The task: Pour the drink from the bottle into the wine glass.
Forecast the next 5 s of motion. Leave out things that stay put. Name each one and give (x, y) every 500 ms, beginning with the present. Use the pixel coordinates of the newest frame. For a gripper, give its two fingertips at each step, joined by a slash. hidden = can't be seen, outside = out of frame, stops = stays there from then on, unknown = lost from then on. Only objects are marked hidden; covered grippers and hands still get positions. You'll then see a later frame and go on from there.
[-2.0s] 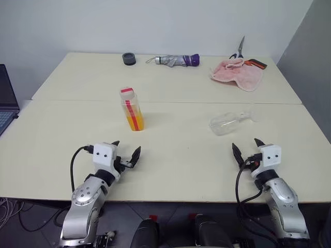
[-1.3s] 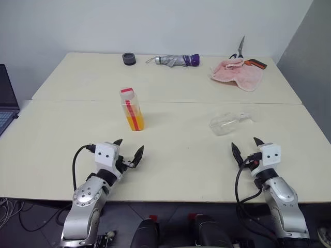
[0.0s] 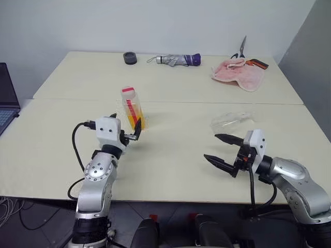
clear bottle of orange drink: (132, 111) (132, 111) (132, 111) (132, 111) (132, 111) (132, 111) (134, 110) (137, 115) (170, 129) (189, 138) (195, 143)
white bottle cap with red stripe: (127, 92) (127, 92) (127, 92) (127, 92) (127, 92) (127, 92) (130, 92) (133, 98) (169, 112) (192, 124) (199, 129)
left gripper: (116, 113)/(140, 117) (116, 104)/(142, 107) (118, 99)/(143, 101) (119, 96)/(143, 97) (119, 95)/(144, 96) (120, 95)/(144, 96) (126, 97)/(140, 97) (131, 101)/(145, 103) (171, 115)/(180, 123) (197, 127)/(201, 138) (202, 133)/(204, 146)
right gripper: (204, 154)/(215, 135) (201, 151)/(210, 129) (192, 141)/(201, 118) (188, 140)/(198, 117) (188, 140)/(198, 117) (188, 139)/(198, 117) (188, 139)/(198, 117) (194, 138)/(205, 118) (208, 133)/(226, 115) (197, 132)/(215, 112) (188, 133)/(204, 113)

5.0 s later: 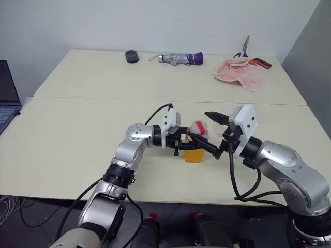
clear bottle of orange drink: (195, 143) (195, 142) (198, 141) (201, 139) (203, 138) (205, 137) (204, 137) (203, 135) (203, 134) stops
white bottle cap with red stripe: (199, 129) (199, 127) (203, 126) (207, 126) (211, 125) (212, 125) (211, 122) (210, 121) (210, 120) (209, 120) (207, 119)
left gripper: (202, 133)/(204, 146) (203, 132)/(205, 145) (207, 131)/(210, 143) (212, 130)/(214, 142) (214, 129)/(216, 142) (214, 129)/(216, 142) (214, 128)/(216, 141) (214, 126)/(217, 138) (213, 125)/(216, 137) (212, 124)/(215, 136) (210, 123)/(213, 136)
right gripper: (188, 133)/(204, 113) (189, 131)/(197, 119) (189, 131)/(203, 117) (188, 132)/(209, 115) (195, 123)/(212, 113) (199, 120)/(212, 113) (201, 131)/(205, 116) (194, 130)/(215, 113) (196, 125)/(212, 112) (197, 119)/(210, 110) (196, 121)/(206, 108)

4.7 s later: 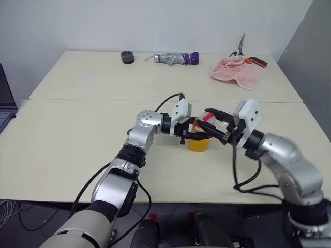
right gripper: (196, 121)/(205, 110) (195, 121)/(208, 107) (195, 121)/(210, 104) (195, 121)/(213, 102) (197, 123)/(215, 104) (200, 123)/(218, 105) (202, 123)/(220, 105) (203, 123)/(222, 105) (205, 123)/(223, 106) (208, 128)/(225, 110) (205, 128)/(221, 109)

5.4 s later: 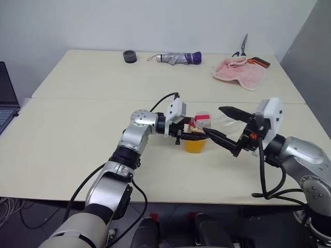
clear bottle of orange drink: (198, 133) (197, 134) (197, 134) (197, 134) (190, 130) (182, 124) (123, 101) (112, 99) stops
white bottle cap with red stripe: (203, 119) (210, 114) (218, 108) (227, 102) (241, 122) (245, 151) hidden hidden hidden hidden (250, 152)
left gripper: (206, 123)/(209, 136) (206, 124)/(209, 137) (206, 124)/(209, 137) (206, 125)/(209, 138) (198, 120)/(202, 131) (188, 113)/(194, 123) (118, 88)/(132, 92) (104, 86)/(119, 89) (101, 98)/(123, 104) (102, 111)/(123, 117) (127, 123)/(144, 136)
right gripper: (203, 128)/(218, 108) (205, 120)/(219, 104) (211, 112)/(223, 99) (217, 104)/(228, 94) (233, 116)/(248, 107) (239, 135)/(260, 127) (167, 133)/(178, 111) (156, 134)/(167, 113) (171, 135)/(183, 115) (189, 137)/(204, 118) (225, 134)/(242, 115)

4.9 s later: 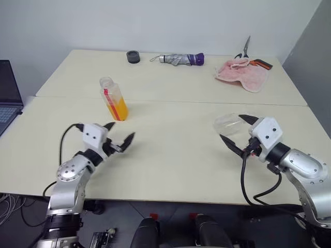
clear bottle of orange drink: (111, 100) (111, 100) (111, 100) (105, 101) stops
white bottle cap with red stripe: (251, 152) (247, 151) (246, 151) (239, 149) stops
clear wine glass: (232, 122) (232, 122) (232, 122) (228, 120) (223, 118) (220, 101) (184, 102) (180, 102) (180, 101) (181, 101) (178, 101)
left gripper: (115, 122)/(135, 132) (158, 126)/(168, 145) (173, 127)/(180, 149) (174, 126)/(181, 148) (172, 125)/(180, 147) (155, 121)/(166, 138) (145, 120)/(158, 136) (134, 114)/(149, 131) (132, 105)/(148, 123) (133, 103)/(149, 122) (133, 109)/(149, 127)
right gripper: (219, 134)/(238, 115) (240, 131)/(251, 113) (241, 122)/(247, 104) (236, 117)/(238, 106) (231, 115)/(231, 109) (227, 106)/(231, 100) (181, 112)/(186, 110) (176, 113)/(182, 111) (167, 123)/(182, 112) (171, 127)/(184, 115) (167, 123)/(181, 114)

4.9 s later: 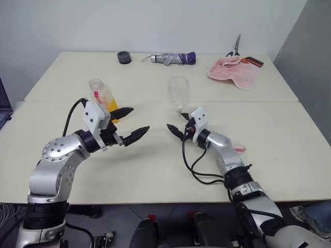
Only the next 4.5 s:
clear wine glass: (178, 100) (177, 104) (167, 107) (157, 109) (156, 109) (158, 110) stops
left gripper: (134, 109)/(149, 127) (128, 113)/(144, 130) (125, 112)/(142, 129) (123, 112)/(140, 128) (124, 107)/(141, 123) (123, 115)/(141, 129) (90, 121)/(113, 126) (89, 108)/(111, 113) (96, 98)/(117, 106) (98, 92)/(119, 100)
right gripper: (167, 124)/(181, 114) (172, 117)/(178, 115) (164, 120)/(171, 116) (155, 123)/(164, 118) (151, 127)/(165, 116) (171, 145)/(182, 129) (178, 159)/(187, 135) (180, 158)/(189, 133) (179, 156)/(188, 131) (178, 156)/(188, 130)

